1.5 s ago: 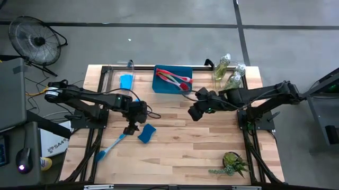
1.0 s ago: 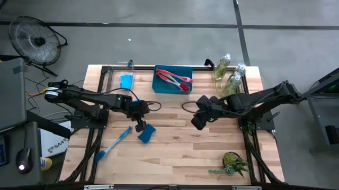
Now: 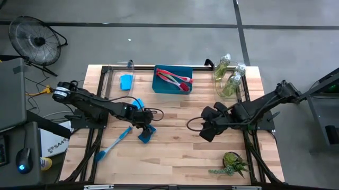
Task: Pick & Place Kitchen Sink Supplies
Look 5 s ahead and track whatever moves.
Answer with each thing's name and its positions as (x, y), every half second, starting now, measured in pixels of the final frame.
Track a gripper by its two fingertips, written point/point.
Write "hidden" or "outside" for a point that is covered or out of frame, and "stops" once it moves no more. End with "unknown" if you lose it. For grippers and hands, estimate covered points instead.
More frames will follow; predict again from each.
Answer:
blue wavy sponge: (147, 134) (146, 134) (146, 134) (145, 134) (143, 132) (146, 130) (157, 126) (177, 125) (175, 127) (173, 129) (171, 131)
robot's left gripper: (148, 124)/(152, 132) (145, 126)/(150, 134) (144, 127)/(149, 135) (142, 126)/(146, 133) (142, 127)/(144, 130) (149, 129)/(151, 131) (159, 124)/(159, 127) (183, 125)/(181, 128) (179, 130)/(176, 132) stops
robot's right gripper: (202, 124)/(204, 120) (202, 124)/(205, 120) (203, 125)/(205, 120) (202, 125)/(205, 120) (202, 124)/(205, 120) (202, 124)/(205, 120) (202, 124)/(205, 120) (195, 125)/(197, 120) (188, 127)/(188, 121) (187, 132)/(185, 126) (181, 130)/(179, 125)

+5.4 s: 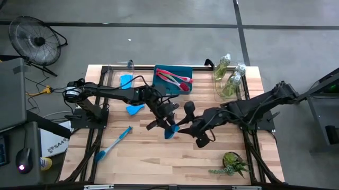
blue wavy sponge: (171, 131) (170, 132) (169, 132) (168, 134) (169, 133) (170, 126) (171, 119) (170, 111) (167, 101) (167, 95) (167, 92)
robot's left gripper: (176, 131)/(174, 133) (176, 132)/(173, 134) (175, 132)/(172, 134) (175, 132)/(172, 135) (177, 131)/(173, 134) (178, 123)/(171, 131) (171, 107)/(167, 117) (161, 87)/(159, 100) (156, 84)/(153, 95) (159, 84)/(153, 93) (165, 86)/(159, 93)
robot's right gripper: (178, 131)/(176, 126) (176, 131)/(174, 126) (176, 132)/(174, 127) (173, 131)/(173, 129) (173, 130)/(173, 130) (177, 126)/(177, 126) (180, 120)/(180, 120) (176, 109)/(176, 109) (174, 98)/(174, 98) (174, 90)/(174, 90) (172, 82)/(172, 82)

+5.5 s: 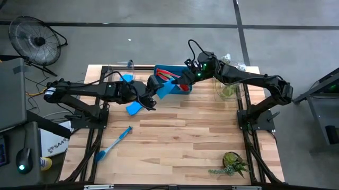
blue wavy sponge: (166, 88) (167, 88) (168, 88) (161, 79) (151, 68) (143, 59) (137, 61) (133, 63) (130, 66) (127, 69) (126, 74)
robot's left gripper: (164, 85)/(160, 90) (165, 88)/(163, 90) (164, 89)/(164, 89) (160, 86)/(160, 86) (151, 71)/(151, 71) (141, 62)/(141, 62) (136, 64)/(135, 65) (131, 62)/(131, 63) (129, 65)/(129, 66) (122, 71)/(123, 72) (123, 74)/(124, 74)
robot's right gripper: (172, 83)/(172, 83) (172, 81)/(173, 81) (172, 79)/(172, 79) (182, 68)/(183, 67) (191, 83)/(193, 81) (178, 96)/(181, 93) (171, 98)/(174, 96) (171, 98)/(174, 96) (171, 98)/(174, 96) (170, 99)/(173, 97) (168, 103)/(171, 100)

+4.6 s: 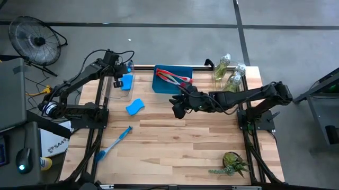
blue wavy sponge: (126, 70) (126, 75) (126, 78) stops
robot's left gripper: (123, 71)/(123, 72) (124, 75)/(124, 76) (122, 74)/(123, 81) (121, 76)/(122, 87) (120, 77)/(122, 87) (119, 74)/(121, 85) (117, 71)/(119, 82) (115, 71)/(118, 82) (120, 80)/(120, 91) (124, 93)/(126, 103) (125, 102)/(133, 109)
robot's right gripper: (170, 100)/(173, 97) (168, 103)/(171, 100) (167, 106)/(170, 103) (167, 108)/(170, 105) (167, 111)/(170, 108) (169, 113)/(171, 109) (170, 113)/(172, 108) (172, 113)/(175, 107) (177, 114)/(180, 109) (183, 115)/(187, 110) (193, 118)/(197, 113)

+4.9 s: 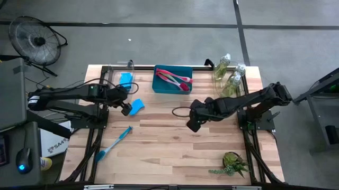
blue wavy sponge: (135, 107) (135, 107) (135, 107) (135, 107) (141, 115) (147, 119) stops
robot's left gripper: (123, 100)/(131, 108) (133, 103)/(138, 113) (132, 105)/(137, 115) (133, 109)/(138, 119) (137, 118)/(141, 127) (146, 123)/(149, 132) (147, 121)/(150, 131) (144, 116)/(149, 126) (144, 119)/(149, 130) (145, 117)/(149, 128) (143, 116)/(148, 127)
robot's right gripper: (192, 117)/(197, 112) (194, 121)/(198, 115) (195, 122)/(199, 117) (195, 124)/(199, 118) stops

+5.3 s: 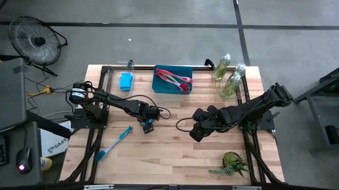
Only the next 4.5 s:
blue wavy sponge: (145, 120) (144, 119) (144, 117) hidden hidden hidden hidden hidden hidden (124, 77)
robot's left gripper: (143, 117)/(146, 126) (142, 119)/(145, 124) (138, 118)/(139, 121) (143, 116)/(144, 118) (146, 109)/(147, 111) (144, 96)/(145, 98) (132, 78)/(133, 81) (124, 68)/(125, 70) (120, 77)/(122, 79) (120, 76)/(122, 77)
robot's right gripper: (195, 126)/(199, 120) (195, 126)/(199, 120) (195, 124)/(199, 118) (195, 124)/(199, 119) (195, 124)/(199, 118) (195, 124)/(199, 119) (192, 120)/(196, 115) (188, 113)/(193, 108) (187, 110)/(192, 106) (187, 110)/(192, 106)

